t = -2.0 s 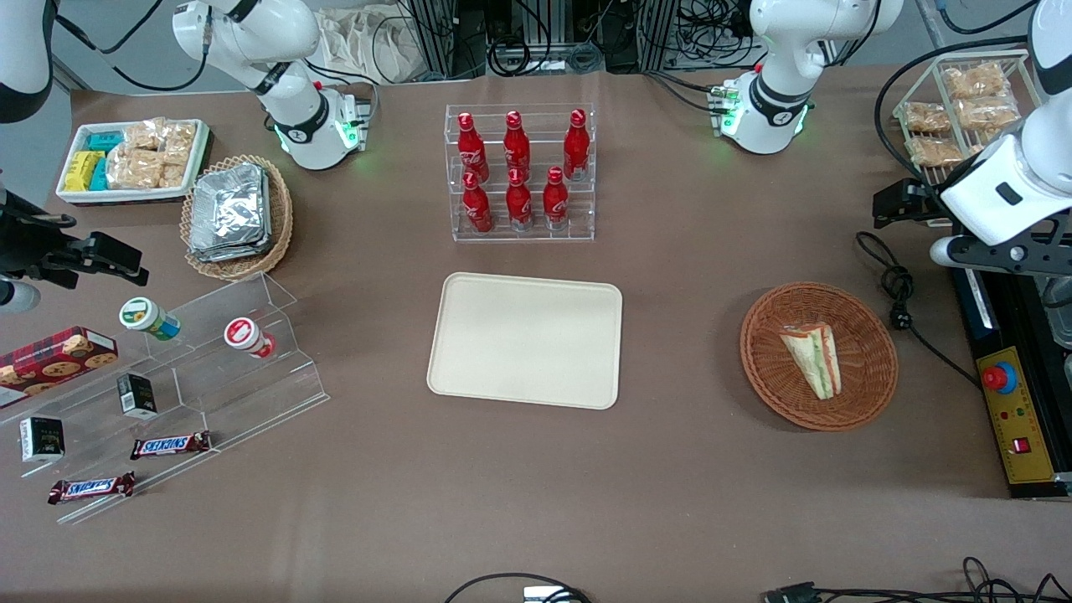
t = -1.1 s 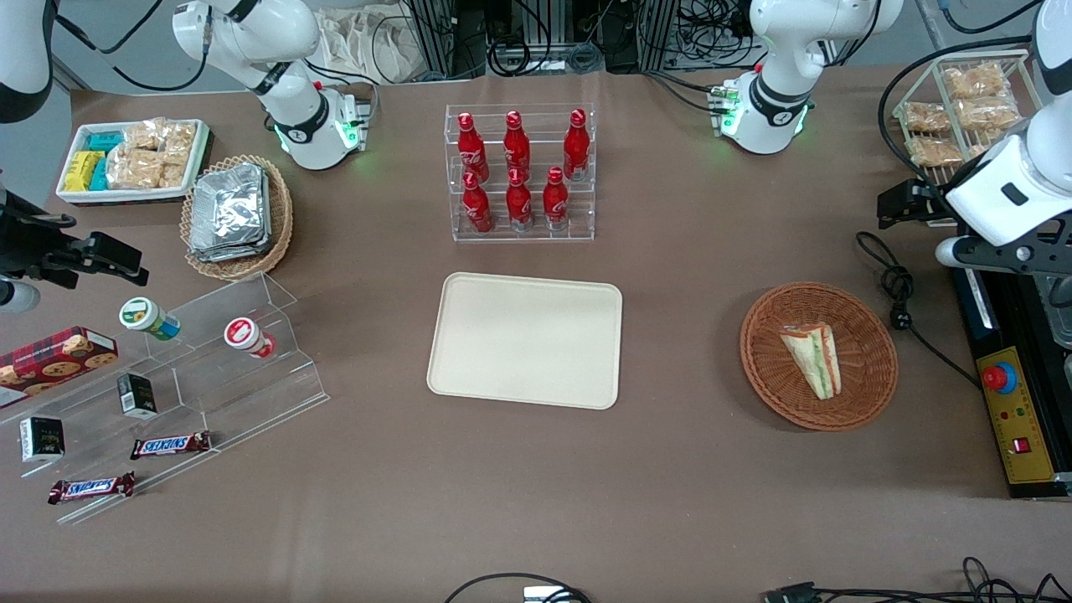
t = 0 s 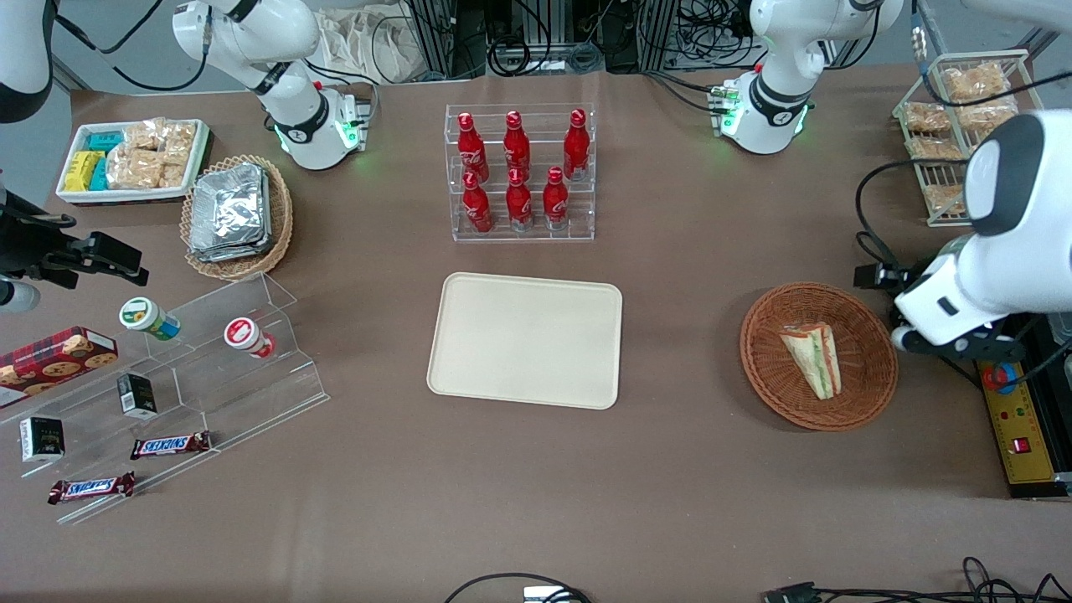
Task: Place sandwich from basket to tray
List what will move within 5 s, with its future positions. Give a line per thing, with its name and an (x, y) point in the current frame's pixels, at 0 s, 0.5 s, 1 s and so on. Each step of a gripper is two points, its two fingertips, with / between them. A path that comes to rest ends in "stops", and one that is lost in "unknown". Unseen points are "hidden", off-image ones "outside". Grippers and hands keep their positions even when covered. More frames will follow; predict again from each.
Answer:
gripper: (865, 282)/(931, 288) (836, 321)/(895, 327) (827, 334)/(882, 336) (805, 350)/(854, 335) (799, 356)/(847, 341) (797, 361)/(842, 346) (790, 357)/(830, 344) (801, 353)/(816, 349) (829, 351)/(839, 350) (745, 343)/(755, 342) (655, 341)/(665, 341)

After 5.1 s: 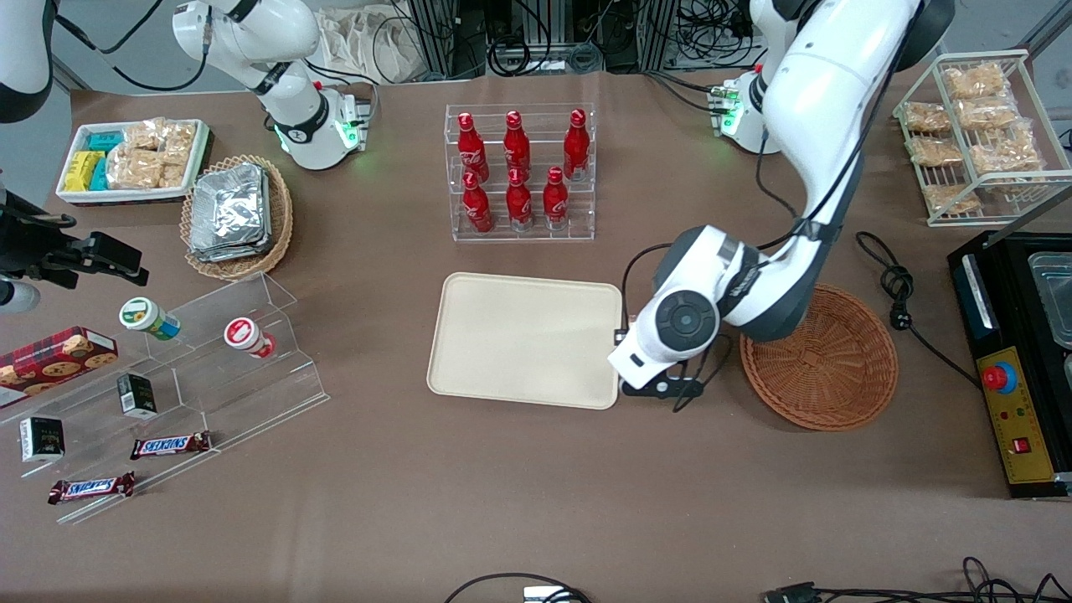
gripper: (643, 343)/(652, 343) (609, 352)/(618, 352) (588, 343)/(596, 344) (578, 346)/(612, 348) (652, 344)/(710, 339) (774, 307)/(842, 304) (866, 268)/(938, 270) (861, 245)/(931, 246) (864, 233)/(933, 233) (909, 232)/(980, 232) (899, 223)/(971, 225)

